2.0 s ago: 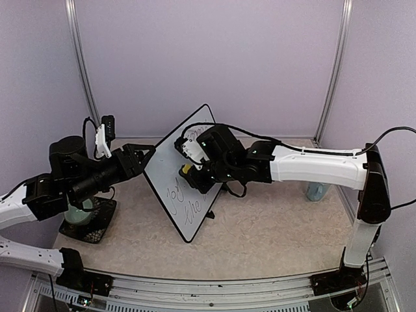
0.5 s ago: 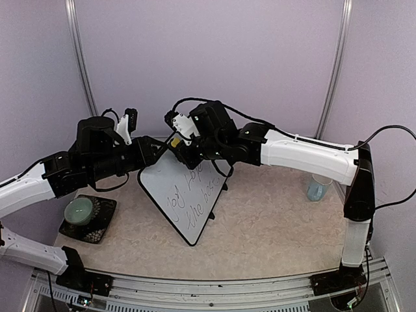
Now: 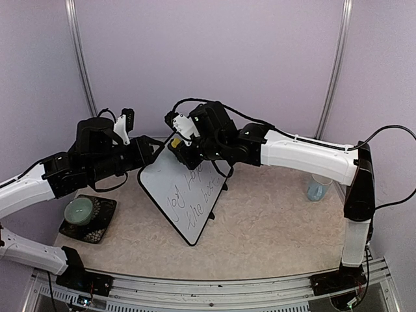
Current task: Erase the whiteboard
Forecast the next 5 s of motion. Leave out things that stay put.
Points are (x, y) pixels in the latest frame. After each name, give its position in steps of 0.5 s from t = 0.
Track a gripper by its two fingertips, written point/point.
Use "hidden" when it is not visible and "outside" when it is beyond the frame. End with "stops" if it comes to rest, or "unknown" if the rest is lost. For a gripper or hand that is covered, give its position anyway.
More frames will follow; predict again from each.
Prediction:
yellow and black eraser: (180, 149) (181, 150) (182, 150) (183, 150) (182, 150) (180, 146) (187, 164) (192, 174) (181, 154) (190, 171) (192, 172)
robot's left gripper: (153, 148)/(163, 145) (155, 150)/(162, 148) (157, 150)/(163, 148) (161, 151)/(163, 150) stops
robot's right gripper: (178, 151)/(182, 147) (178, 152)/(182, 148) (181, 150)/(184, 146) (181, 150)/(184, 147) (179, 152)/(183, 148) (177, 148)/(180, 144) (185, 168)/(189, 165) (190, 175)/(193, 171) (177, 156)/(180, 153) (187, 176)/(191, 172) (177, 156)/(180, 153)

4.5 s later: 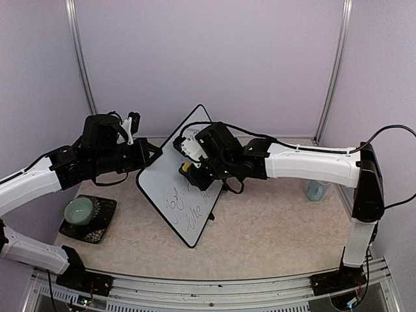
yellow and black eraser: (190, 173) (192, 172) (194, 172) (193, 167) (189, 156) (196, 165) (185, 144) (191, 155) (188, 147) (185, 140) (189, 148)
robot's right gripper: (187, 176)/(191, 172) (176, 155)/(180, 151) (189, 170)/(193, 167) (187, 163)/(191, 159) (179, 149)/(183, 145) (193, 168)/(197, 165) (182, 146)/(185, 143) (188, 157)/(191, 154) (191, 160)/(194, 156) (181, 141)/(185, 138) (193, 161)/(196, 157)

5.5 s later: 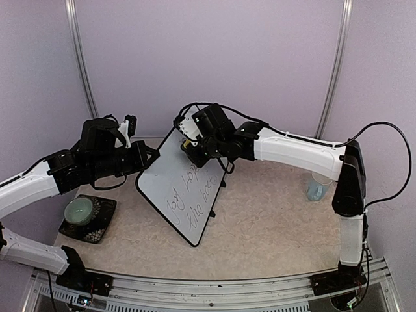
yellow and black eraser: (190, 150) (187, 142) (191, 154) (195, 158) (191, 144) (195, 153) (201, 163) (192, 156) (199, 168) (192, 168) (192, 149)
robot's right gripper: (188, 153)/(192, 149) (182, 142)/(186, 139) (189, 157)/(192, 153) (195, 166)/(198, 162) (189, 144)/(192, 140) (196, 156)/(199, 152) (201, 165)/(204, 161) (192, 156)/(195, 152) (199, 169)/(202, 165) (189, 172)/(192, 168) (192, 147)/(196, 143)

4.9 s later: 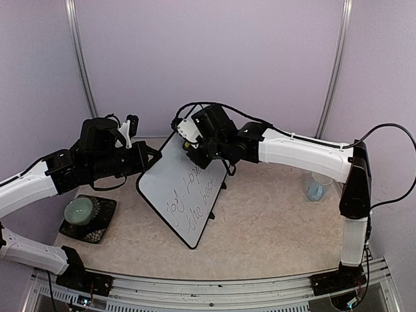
black-framed whiteboard: (186, 176) (191, 186) (194, 190) stops
yellow and black eraser: (191, 151) (201, 137) (213, 142) (207, 149) (204, 152) (207, 163) (207, 159) (205, 149) (206, 147) (207, 145) (215, 158)
robot's left gripper: (159, 156)/(160, 155) (163, 162)/(164, 162) (164, 165)/(169, 163) (170, 157)/(181, 154) (174, 160)/(177, 159) stops
robot's right gripper: (192, 150)/(195, 146) (202, 135)/(205, 131) (211, 141)/(215, 138) (207, 149)/(211, 145) (202, 147)/(206, 144) (209, 168)/(213, 164) (203, 150)/(207, 147) (208, 161)/(212, 157) (211, 163)/(215, 160) (205, 146)/(209, 143) (215, 164)/(219, 161)

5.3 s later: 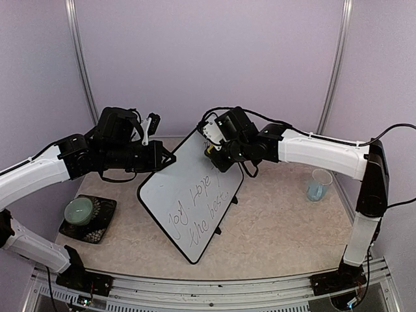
yellow and black eraser: (214, 155) (209, 139) (218, 154) (214, 136) (219, 152) (218, 145) (218, 141) (219, 138) (219, 134) (227, 154) (221, 135)
robot's right gripper: (212, 157)/(216, 154) (206, 142)/(210, 139) (217, 160)/(221, 157) (211, 138)/(215, 135) (216, 154)/(220, 151) (216, 149)/(220, 146) (215, 142)/(218, 139) (223, 154)/(226, 151) (215, 135)/(219, 132) (225, 158)/(229, 155) (219, 137)/(222, 134)

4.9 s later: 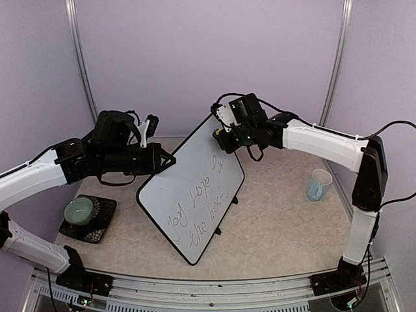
yellow and black eraser: (222, 138) (224, 143) (224, 145) (223, 136) (222, 132) (219, 134) (214, 140) (223, 128) (221, 128) (212, 134) (205, 138)
robot's right gripper: (220, 140)/(224, 138) (219, 143)/(223, 140) (224, 151)/(227, 149) (218, 133)/(222, 130) (221, 130)/(225, 128) (215, 135)/(219, 133) (208, 143)/(212, 141) (221, 134)/(225, 132) (219, 126)/(223, 124) (212, 131)/(216, 128) (199, 139)/(203, 136)

